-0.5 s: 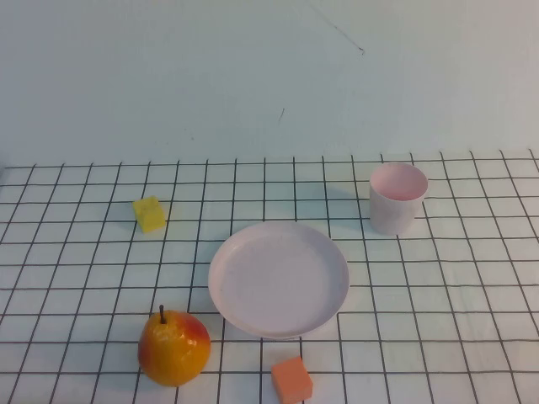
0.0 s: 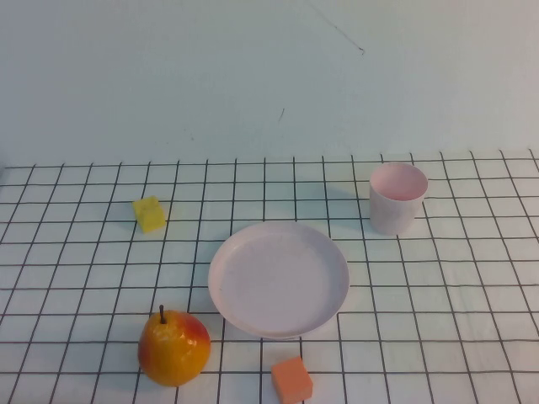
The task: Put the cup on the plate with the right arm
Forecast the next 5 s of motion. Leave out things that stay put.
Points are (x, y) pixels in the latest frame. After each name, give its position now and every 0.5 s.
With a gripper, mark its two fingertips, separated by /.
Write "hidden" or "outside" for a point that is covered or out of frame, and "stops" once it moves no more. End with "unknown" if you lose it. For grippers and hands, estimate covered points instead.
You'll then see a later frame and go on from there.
pink cup: (398, 199) (398, 199) (398, 199) (398, 199) (398, 199) (398, 199) (398, 199) (399, 198) (385, 169) (281, 246) (282, 255)
robot's right gripper: outside outside outside outside outside (480, 162)/(480, 162) (421, 165)/(431, 157) (406, 189)/(426, 174) (397, 154)/(398, 154) (292, 221)/(293, 219) (289, 232)/(291, 227)

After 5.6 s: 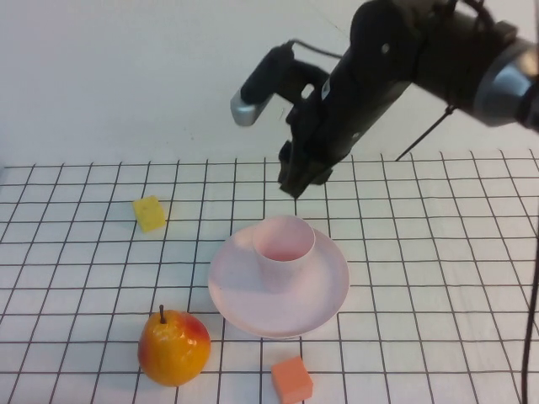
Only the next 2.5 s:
robot's right gripper: (287, 182)/(297, 165) (391, 24)/(391, 23) (399, 3)/(399, 3) outside outside outside

